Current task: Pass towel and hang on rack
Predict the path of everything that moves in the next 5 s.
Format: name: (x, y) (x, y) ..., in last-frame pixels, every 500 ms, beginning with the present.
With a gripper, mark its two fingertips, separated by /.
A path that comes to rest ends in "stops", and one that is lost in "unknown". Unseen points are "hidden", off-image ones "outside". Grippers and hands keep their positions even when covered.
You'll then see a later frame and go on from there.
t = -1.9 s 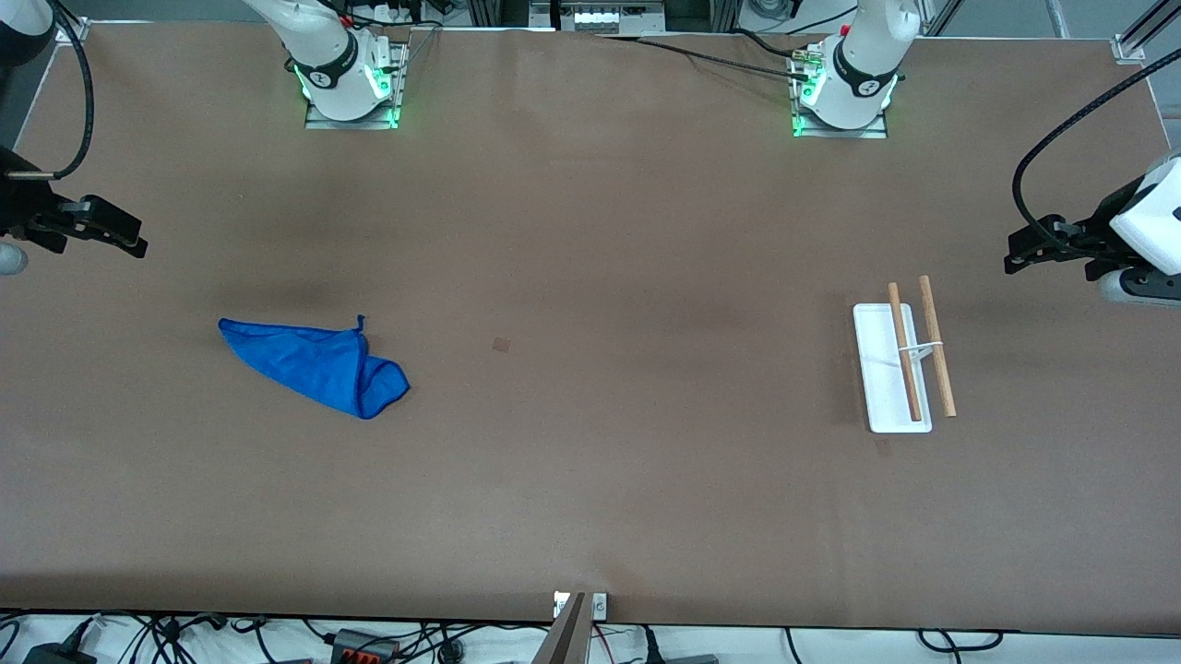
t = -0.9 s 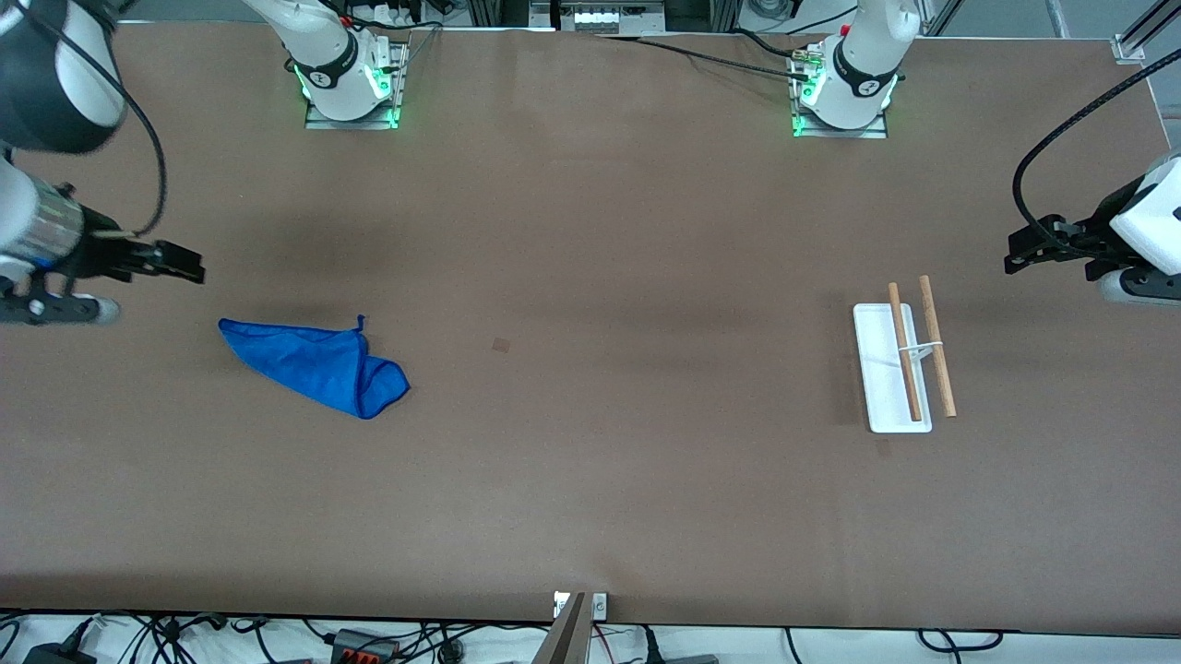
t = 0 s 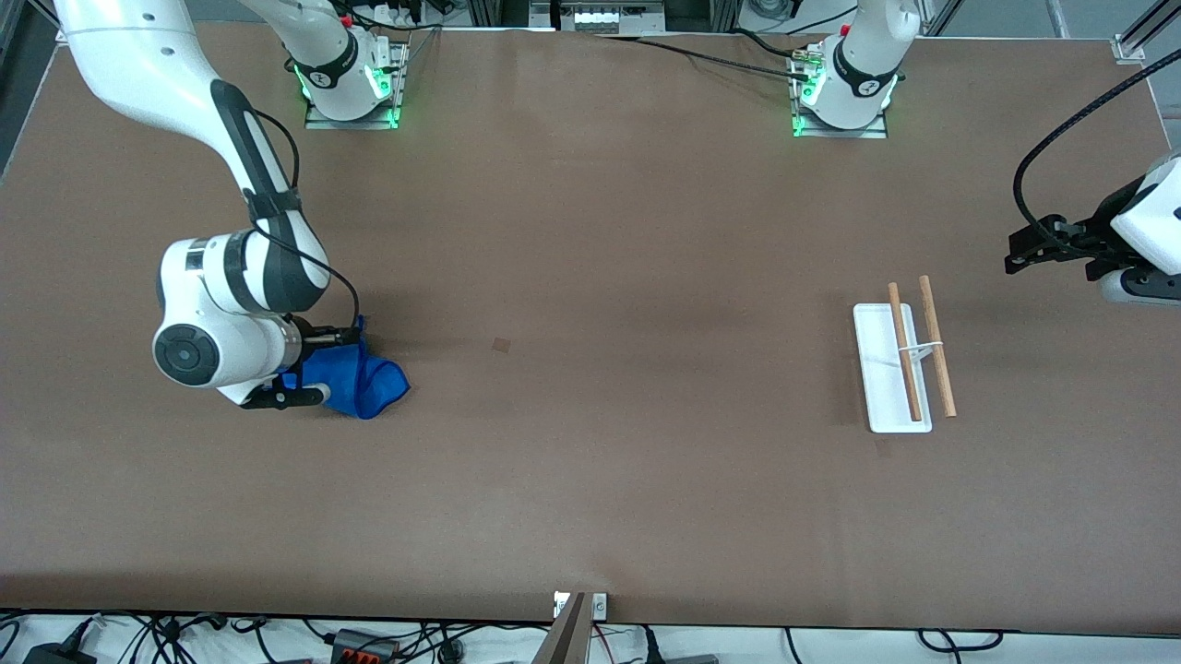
blue towel: (321, 363) (321, 363) (321, 363) (321, 363) (336, 366) (376, 370) (456, 363) (583, 345) (636, 334) stops
robot's left gripper: (1009, 267)/(1083, 274) (1010, 267)/(1083, 274) (1010, 267)/(1084, 274) (1003, 261)/(1075, 268) (1001, 260)/(1073, 267) (997, 255)/(1068, 261) (939, 262)/(997, 272) (827, 304)/(858, 340) (741, 298)/(765, 344) (696, 308)/(720, 358) (678, 315)/(701, 367)
robot's right gripper: (297, 336)/(348, 334) (328, 336)/(372, 351) (333, 331)/(371, 348) (341, 333)/(364, 343) (347, 341)/(348, 342) (337, 341)/(339, 341) (430, 319)/(432, 318) (583, 303)/(585, 302) (645, 280)/(647, 279) stops

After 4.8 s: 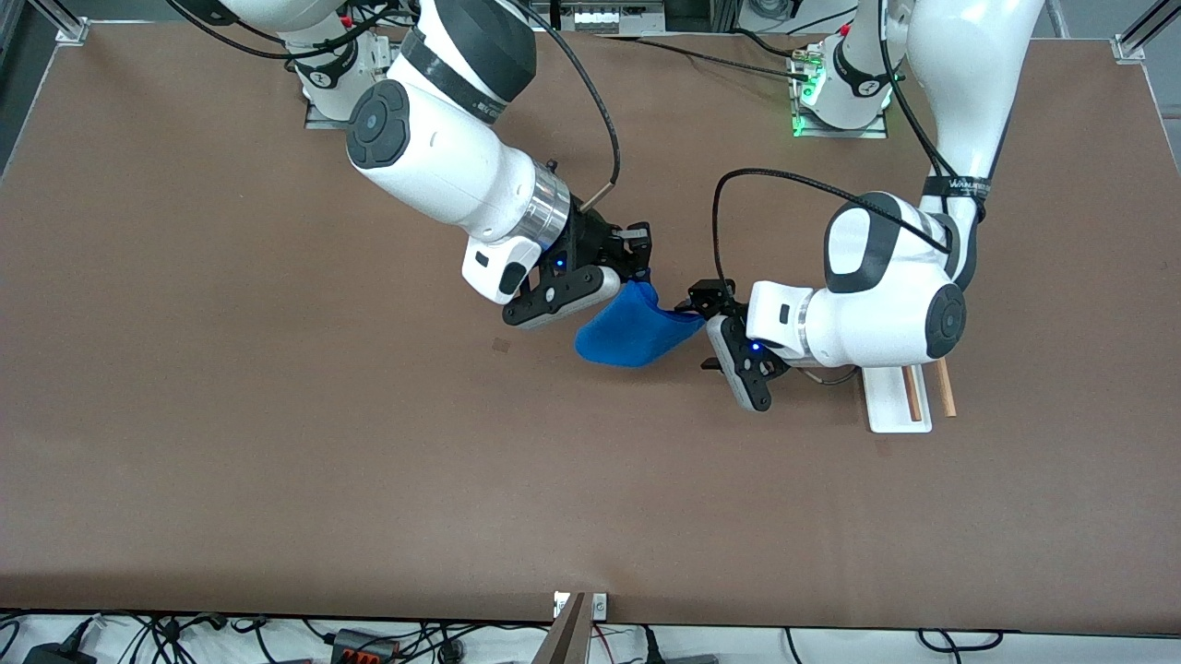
blue towel: (633, 330) (631, 333) (629, 336) (683, 350) (737, 365) (820, 368) (883, 368) (919, 370) (924, 378) stops
robot's left gripper: (681, 309)/(704, 360) (674, 332)/(689, 364) (679, 351)/(679, 352) (685, 355)/(685, 355) (766, 337)/(766, 338) (862, 325)/(863, 325) (942, 324)/(943, 325) (1003, 329)/(1003, 330) (1010, 347)/(1011, 348) (1021, 364)/(1022, 365) (1028, 370)/(1029, 372)
robot's right gripper: (642, 283)/(645, 282) (642, 284)/(644, 283) (640, 287)/(642, 286) (599, 309)/(642, 294) (481, 339)/(545, 327) (303, 364)/(371, 366) (200, 359)/(268, 372) (79, 324)/(152, 332) (65, 287)/(140, 296) (46, 274)/(122, 281) (72, 254)/(144, 261)

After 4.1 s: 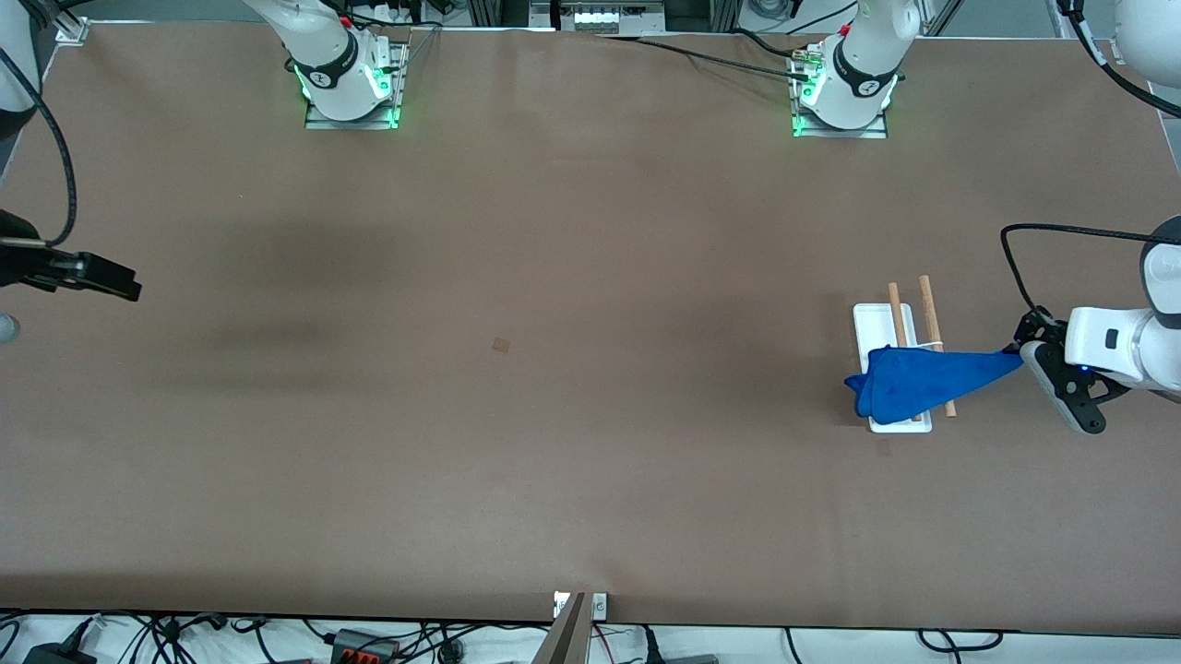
robot's left gripper: (1008, 350)/(1009, 351) (1024, 367)/(1024, 368) (1026, 368)/(1029, 375) (1019, 351)/(1043, 390) (1018, 349)/(1048, 398) (1028, 352)/(1065, 403) (1007, 339)/(1057, 376) (1003, 330)/(1073, 349) (998, 284)/(1071, 291) (996, 269)/(1068, 273) (991, 260)/(1062, 264)
robot's right gripper: (59, 284)/(134, 293) (52, 274)/(127, 282) (72, 252)/(144, 259) (62, 251)/(135, 258) (56, 250)/(131, 256) (58, 238)/(133, 244) (75, 242)/(147, 247) (74, 233)/(147, 238) stops

